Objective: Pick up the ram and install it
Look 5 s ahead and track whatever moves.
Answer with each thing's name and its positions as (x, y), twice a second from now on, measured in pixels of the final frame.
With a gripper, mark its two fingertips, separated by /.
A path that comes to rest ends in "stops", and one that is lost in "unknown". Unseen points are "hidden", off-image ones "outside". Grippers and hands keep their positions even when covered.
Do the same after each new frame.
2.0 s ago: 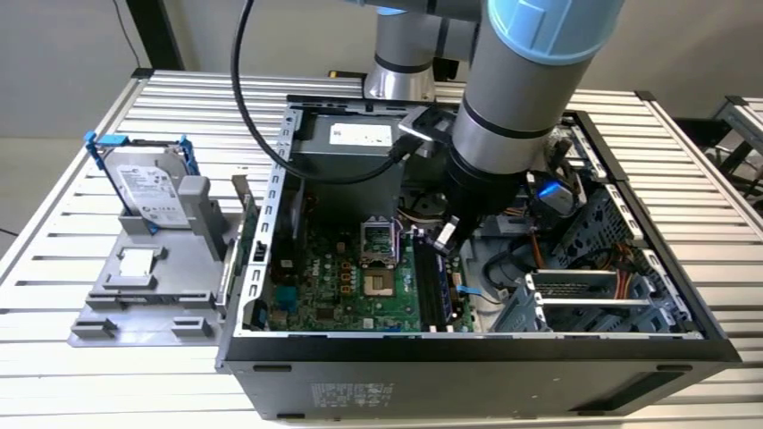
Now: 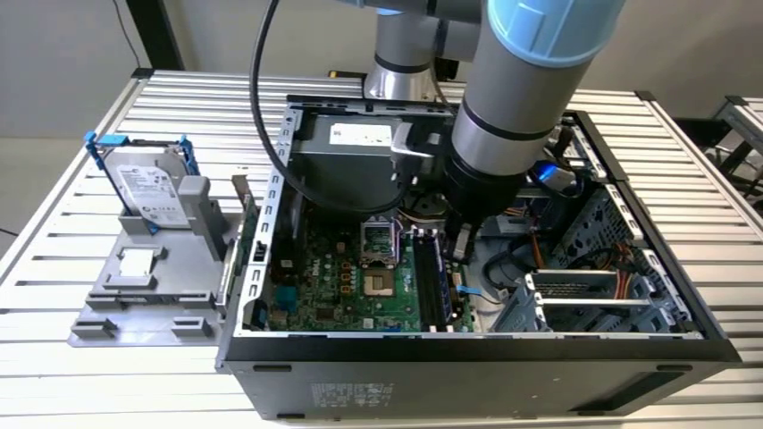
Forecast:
gripper: (447, 253)/(447, 253) (447, 254)/(447, 254) (447, 254)/(447, 254) (448, 255)/(448, 255) (448, 256)/(448, 256) (447, 260)/(447, 260) (447, 263)/(447, 263) (447, 265)/(447, 265) (445, 269)/(445, 269) (444, 272)/(444, 272) (446, 265)/(446, 265)

